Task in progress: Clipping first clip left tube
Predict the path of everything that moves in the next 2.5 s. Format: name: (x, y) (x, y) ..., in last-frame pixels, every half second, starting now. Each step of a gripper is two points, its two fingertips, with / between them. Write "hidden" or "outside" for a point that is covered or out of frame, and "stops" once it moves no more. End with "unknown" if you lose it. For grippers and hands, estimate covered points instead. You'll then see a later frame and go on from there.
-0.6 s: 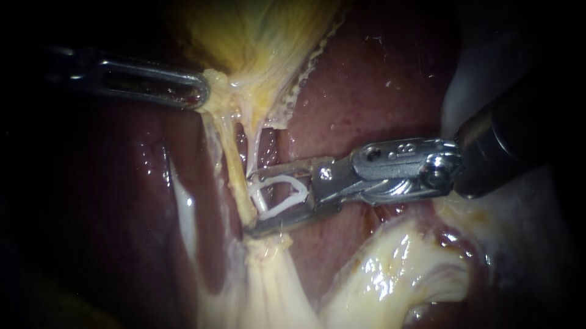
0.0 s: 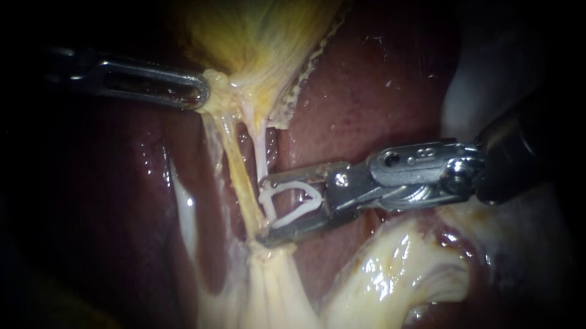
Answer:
white surgical clip: (292, 202) (299, 205) (291, 199) (282, 189) (262, 196) (245, 231)
right gripper: (262, 183)/(259, 240) (266, 186)/(263, 247) (256, 185)/(257, 239) (249, 177)/(250, 226) (231, 182)/(230, 232) (214, 213)/(213, 269)

